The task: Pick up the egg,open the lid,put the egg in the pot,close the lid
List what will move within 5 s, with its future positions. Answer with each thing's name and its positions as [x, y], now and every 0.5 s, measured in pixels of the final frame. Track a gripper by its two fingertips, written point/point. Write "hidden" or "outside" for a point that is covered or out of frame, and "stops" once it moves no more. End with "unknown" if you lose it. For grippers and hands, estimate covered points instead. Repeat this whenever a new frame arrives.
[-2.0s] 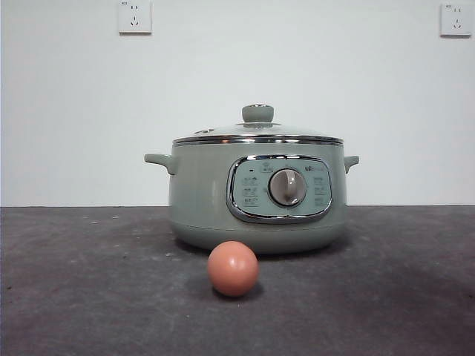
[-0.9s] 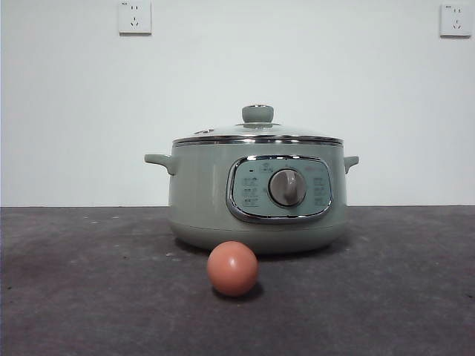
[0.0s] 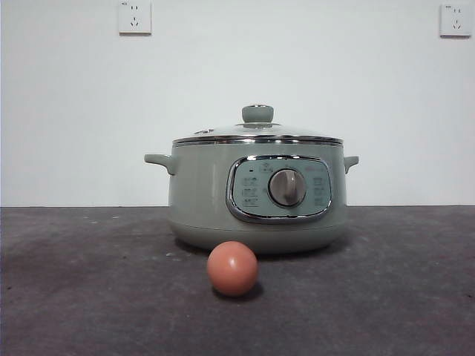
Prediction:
glass pot lid with knob: [258, 130] [258, 130] [258, 130] [258, 130] [258, 130] [258, 130] [257, 125] [245, 85] [208, 9] hidden hidden
left gripper: outside outside [181, 18]/[219, 0] [219, 77]/[262, 55] [237, 124]/[281, 114] [243, 123]/[277, 118] [245, 116]/[275, 112] [243, 92]/[273, 88] outside outside outside
right gripper: outside outside outside outside outside outside outside outside outside [265, 55]/[334, 106] [175, 180]/[266, 200]

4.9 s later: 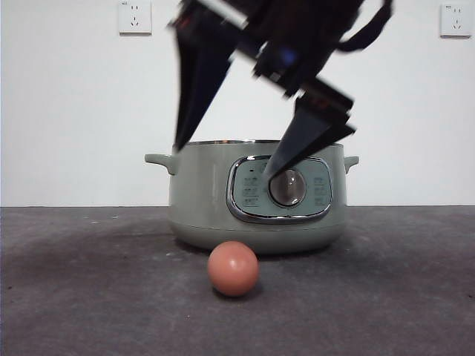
brown egg: [233, 268] [233, 268] [239, 268] [208, 155] [234, 54] [258, 86] hidden hidden hidden hidden hidden
glass pot lid with knob: hidden hidden hidden hidden hidden hidden hidden hidden hidden [102, 3] [163, 42]
right gripper: [177, 151]/[265, 179] [172, 254]/[268, 253] [210, 285]/[264, 282] [175, 164]/[229, 177] [206, 60]/[250, 76] [239, 94]/[270, 100] [239, 177]/[268, 178] [243, 194]/[275, 194] [238, 193]/[283, 193] outside outside

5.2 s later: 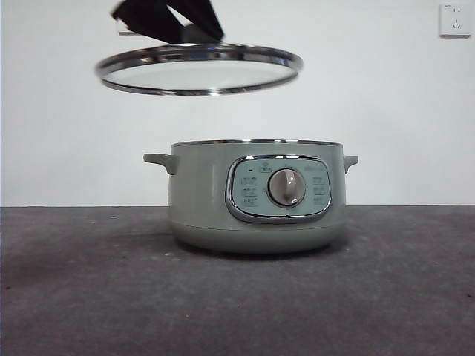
glass pot lid with knob: [199, 65] [233, 77] [244, 117] [254, 126] [258, 127] stops
left gripper: [184, 44]/[222, 39] [218, 61]/[252, 54] [231, 103]/[262, 99] [242, 116]/[273, 112] [245, 118]/[277, 114] [245, 120]/[276, 117] [246, 121]/[278, 116] [246, 108]/[283, 98] [215, 63]/[254, 45] outside outside

